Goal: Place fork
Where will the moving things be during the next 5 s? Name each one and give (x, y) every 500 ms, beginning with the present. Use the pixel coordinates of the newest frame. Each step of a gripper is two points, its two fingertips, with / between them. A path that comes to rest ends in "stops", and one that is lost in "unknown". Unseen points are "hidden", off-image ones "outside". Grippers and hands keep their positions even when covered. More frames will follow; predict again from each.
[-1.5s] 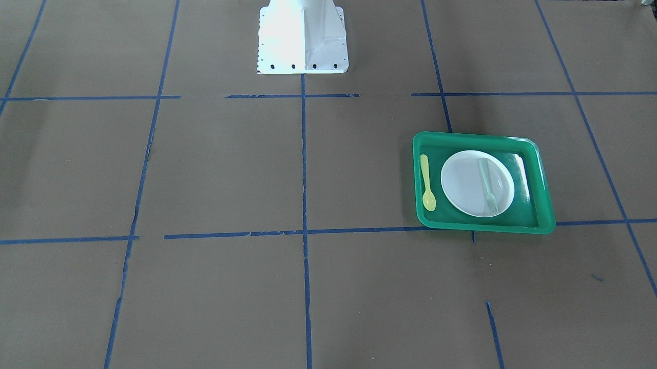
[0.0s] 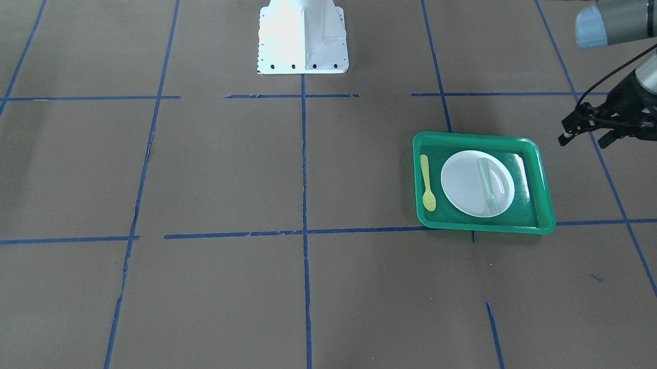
pale green plastic fork: (489, 186) (489, 186) (489, 186) (489, 186) (489, 186) (489, 185) (489, 184) (499, 179) (516, 180) (526, 181) (521, 184)
robot's left gripper: (598, 147)/(561, 144) (543, 172)/(506, 170) (514, 184)/(480, 183) (506, 187)/(473, 185) (501, 188)/(474, 187) (493, 189)/(479, 188) (486, 186)/(481, 186) (499, 182)/(493, 181) (523, 185)/(517, 184) (530, 183)/(520, 182) (567, 182)/(530, 177)

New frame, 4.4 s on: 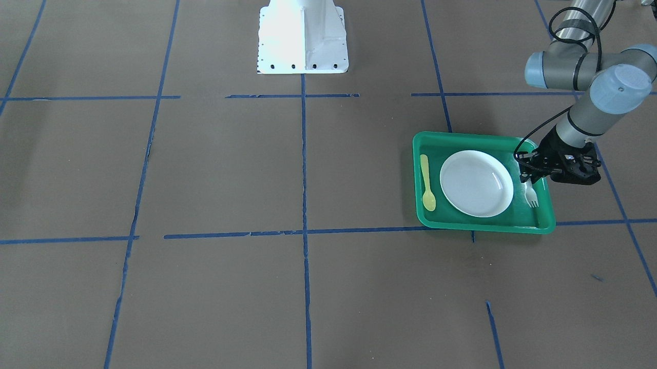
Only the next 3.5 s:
robot's left gripper: (528, 183)/(521, 182) (556, 182)/(523, 179) (628, 176)/(584, 168) outside outside outside outside outside

